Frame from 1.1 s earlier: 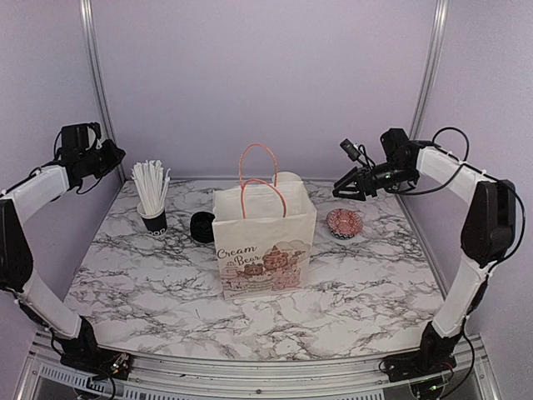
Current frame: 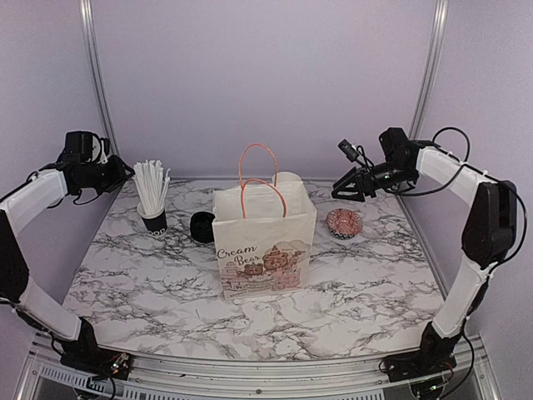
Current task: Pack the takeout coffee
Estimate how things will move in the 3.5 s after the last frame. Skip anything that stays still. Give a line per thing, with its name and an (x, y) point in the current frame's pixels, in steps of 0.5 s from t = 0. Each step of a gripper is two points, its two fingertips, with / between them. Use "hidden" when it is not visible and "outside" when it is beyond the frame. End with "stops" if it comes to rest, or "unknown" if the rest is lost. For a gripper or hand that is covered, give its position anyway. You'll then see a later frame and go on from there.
white wrapped straw: (142, 200) (141, 197) (139, 193) (145, 165) (177, 146) (250, 155) (232, 179) hidden
robot's left gripper: (126, 178)/(133, 173) (130, 180)/(135, 176) (131, 166)/(131, 166) (115, 138)/(115, 138) (155, 69)/(155, 69) (239, 104)/(239, 104) (237, 134)/(237, 134) (238, 131)/(264, 128)
robot's right gripper: (332, 196)/(334, 189) (332, 196)/(333, 189) (331, 196)/(333, 190) (325, 201)/(326, 194) (324, 202)/(325, 195) (325, 201)/(327, 194) (328, 199)/(330, 191) (354, 171)/(363, 159)

